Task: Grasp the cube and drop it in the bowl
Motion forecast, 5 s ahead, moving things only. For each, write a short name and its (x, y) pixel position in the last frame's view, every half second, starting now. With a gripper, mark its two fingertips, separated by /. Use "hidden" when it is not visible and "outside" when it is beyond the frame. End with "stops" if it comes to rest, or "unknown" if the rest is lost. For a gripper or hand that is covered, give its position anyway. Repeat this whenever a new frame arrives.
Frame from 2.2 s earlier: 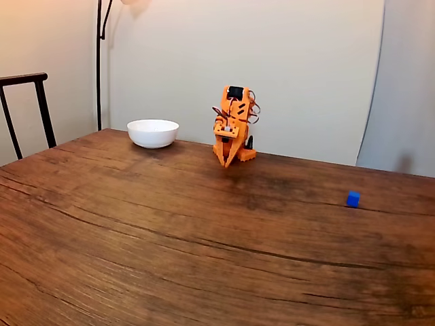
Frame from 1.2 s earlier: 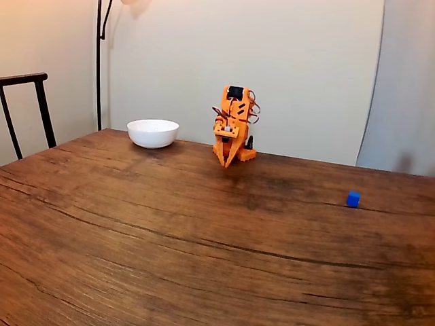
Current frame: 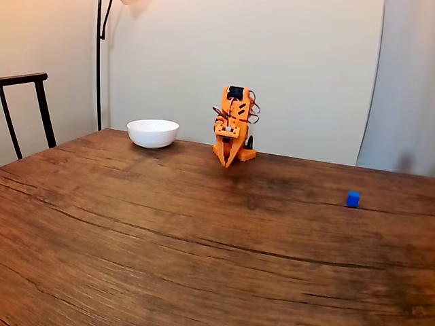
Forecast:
gripper: (223, 165)/(223, 165) (240, 161)/(240, 161) (259, 142)/(259, 142) (268, 116)/(268, 116) (286, 124)/(286, 124) (319, 137)/(319, 137) (344, 159)/(344, 159) (361, 177)/(367, 171) (367, 186)/(385, 168) (369, 193)/(386, 174) (371, 194)/(386, 174)

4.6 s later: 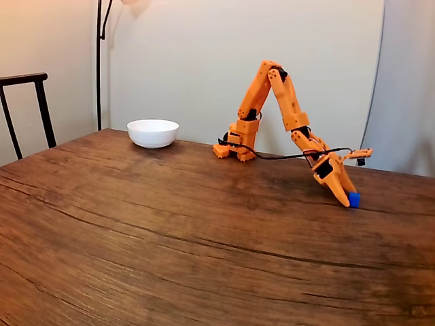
blue cube: (354, 200) (354, 200) (355, 198) (356, 197) (356, 192) (344, 163) (300, 117) (254, 86) (224, 82) (204, 82) (187, 82)
gripper: (370, 192)/(386, 174) (371, 194)/(386, 175) (372, 195)/(382, 180) (371, 196)/(376, 189) (374, 192)/(378, 186) (361, 162)/(364, 155) (309, 110)/(309, 102) (256, 78)/(253, 71) (225, 78)/(222, 72) (198, 74)/(196, 68) (176, 67)/(174, 62)

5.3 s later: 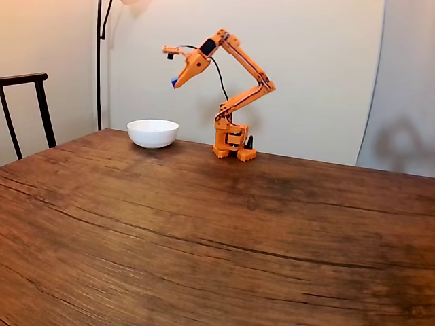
blue cube: (176, 82) (171, 99) (167, 109) (164, 117) (154, 134) hidden hidden hidden hidden hidden hidden
gripper: (166, 79)/(164, 75) (160, 98)/(158, 95) (156, 111)/(155, 109) (155, 114)/(154, 110) (156, 116)/(154, 113) (149, 112)/(148, 111) (158, 115)/(158, 115) (194, 92)/(194, 91) (228, 99)/(228, 99) (226, 113)/(226, 113) (218, 147)/(218, 147)

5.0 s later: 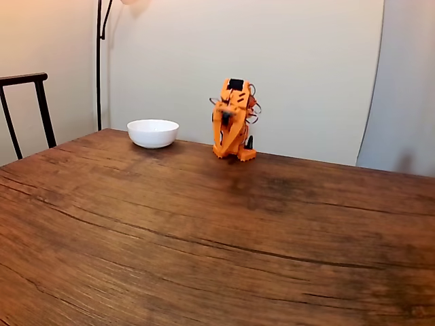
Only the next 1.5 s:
gripper: (218, 147)/(218, 147) (217, 158)/(217, 158) (219, 164)/(219, 164) (220, 164)/(220, 164)

